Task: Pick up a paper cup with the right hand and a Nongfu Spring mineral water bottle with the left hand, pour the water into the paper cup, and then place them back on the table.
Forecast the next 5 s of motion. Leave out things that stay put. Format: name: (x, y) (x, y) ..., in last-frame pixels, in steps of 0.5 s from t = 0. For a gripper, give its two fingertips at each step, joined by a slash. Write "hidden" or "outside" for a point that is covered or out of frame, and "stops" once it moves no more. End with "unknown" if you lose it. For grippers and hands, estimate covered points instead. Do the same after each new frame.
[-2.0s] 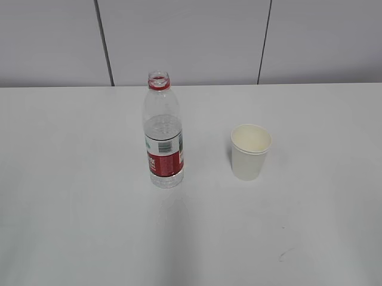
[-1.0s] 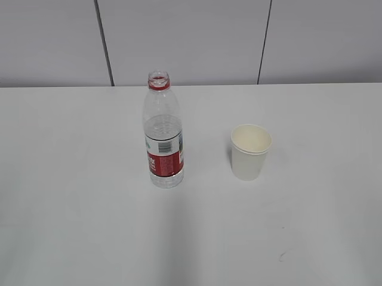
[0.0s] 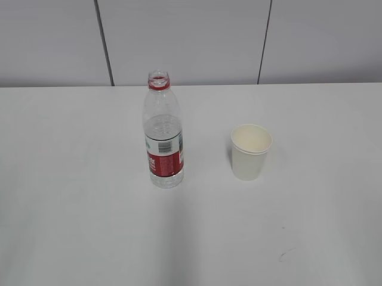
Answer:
robot's left gripper: outside outside outside outside outside outside outside/(23, 111) (16, 123)/(43, 128) (36, 134)/(62, 141) (69, 137)/(91, 145) (93, 149)/(113, 161)
robot's right gripper: outside outside outside outside outside outside outside (343, 120)/(380, 108) (303, 146)/(332, 132) (289, 163)/(314, 149) (269, 170)/(289, 153)

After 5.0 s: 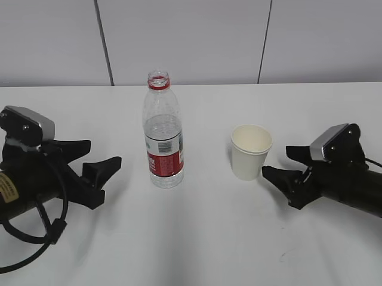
white paper cup: (250, 152) (250, 152) (245, 154) (241, 153) (243, 146) (244, 139) (244, 139) (244, 139) (244, 139) (241, 140) (238, 143)
robot's left gripper: (93, 150)/(114, 162) (95, 148)/(118, 161) (99, 151)/(122, 164) (104, 155)/(125, 170) (112, 151)/(133, 167) (125, 152)/(149, 170) (148, 145)/(169, 161) (161, 139)/(182, 155) (164, 138)/(183, 151) (165, 138)/(180, 148) (160, 136)/(175, 148)
robot's right gripper: (267, 170)/(287, 153) (248, 171)/(267, 151) (223, 167)/(241, 148) (224, 165)/(240, 149) (225, 154)/(241, 139) (225, 150)/(242, 134) (225, 150)/(242, 134) (225, 150)/(242, 134) (225, 150)/(242, 134) (222, 149)/(238, 132) (220, 157)/(234, 138)

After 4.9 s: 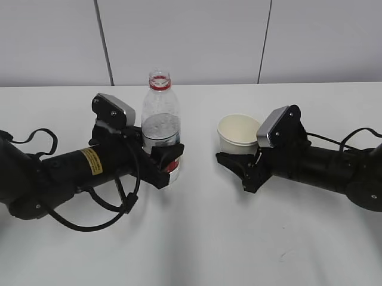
clear water bottle with red label: (161, 128) (154, 115) (154, 103) (158, 102) (162, 102) (163, 102) (163, 104) (159, 107) stops
white paper cup: (238, 143) (236, 144) (234, 143) (233, 143) (231, 143) (227, 143) (222, 146) (219, 152) (218, 158) (216, 162) (216, 163)
robot's left gripper: (163, 137)/(178, 148) (152, 120)/(167, 135) (149, 105)/(161, 123) (152, 99)/(160, 119) (152, 97)/(157, 118) (148, 91)/(151, 113) (155, 95)/(155, 117) (150, 95)/(147, 117) (150, 95)/(146, 117) (149, 94)/(144, 116) (150, 85)/(145, 106)
robot's right gripper: (221, 155)/(235, 137) (217, 157)/(231, 138) (215, 156)/(228, 137) (216, 155)/(230, 136) (209, 156)/(223, 137) (209, 154)/(222, 135) (207, 158)/(220, 139) (204, 165)/(215, 144) (202, 173)/(212, 151) (201, 176)/(211, 154) (201, 177)/(210, 155)

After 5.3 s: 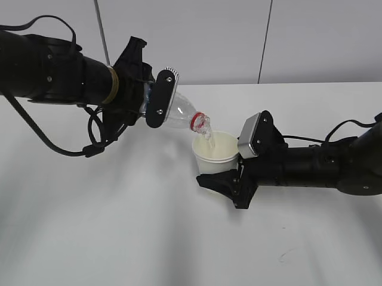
clear water bottle with red label: (158, 104) (157, 104) (157, 105) (157, 105) (157, 105) (160, 103) (163, 92) (151, 78) (140, 86) (145, 103) (153, 114)
white paper cup: (216, 163) (216, 163) (216, 163) (216, 163) (216, 164) (217, 161) (220, 149) (232, 124) (245, 109) (249, 113) (247, 126)
robot's left gripper: (151, 84)/(144, 105) (151, 83)/(144, 105) (151, 83)/(144, 104) (152, 83)/(144, 104) (152, 83)/(144, 104) (154, 83)/(147, 104) (152, 87)/(154, 109) (142, 76)/(156, 92) (140, 93)/(156, 103) (148, 112)/(164, 121) (159, 126)/(172, 135)
robot's right gripper: (201, 177)/(210, 155) (201, 177)/(210, 155) (201, 177)/(210, 155) (201, 178)/(210, 156) (201, 178)/(210, 156) (201, 176)/(211, 154) (204, 165)/(215, 144) (212, 130)/(229, 115) (227, 114)/(247, 102) (229, 125)/(249, 113) (229, 135)/(248, 125)

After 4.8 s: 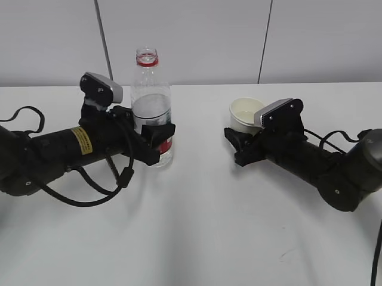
clear water bottle with red label: (152, 110) (157, 123) stops
white paper cup: (247, 123) (247, 132) (248, 132) stops
robot's left gripper: (156, 118)/(170, 128) (162, 132)/(175, 141) (162, 132)/(175, 142) (157, 137)/(174, 152) (140, 151)/(159, 165) (91, 132)/(113, 141) (74, 124)/(97, 134) (53, 112)/(78, 121) (18, 125)/(45, 135) (12, 130)/(40, 139) outside/(8, 124)
robot's right gripper: (229, 131)/(249, 120) (229, 139)/(248, 128) (229, 142)/(251, 131) (234, 148)/(259, 137) (252, 159)/(278, 150) (280, 146)/(308, 143) (286, 131)/(314, 129) (295, 113)/(324, 111) (306, 117)/(337, 114) (320, 121)/(352, 116) (333, 128)/(364, 122)

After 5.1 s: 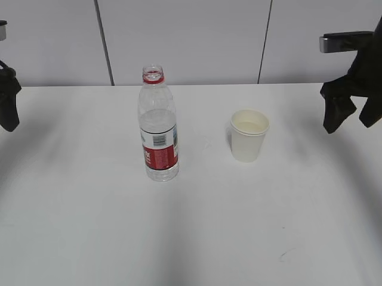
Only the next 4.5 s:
robot's left gripper: outside/(6, 122) outside outside outside outside outside outside stops
robot's right gripper: (332, 127)/(364, 122) (356, 144)/outside (381, 192)/outside outside outside outside outside outside outside outside

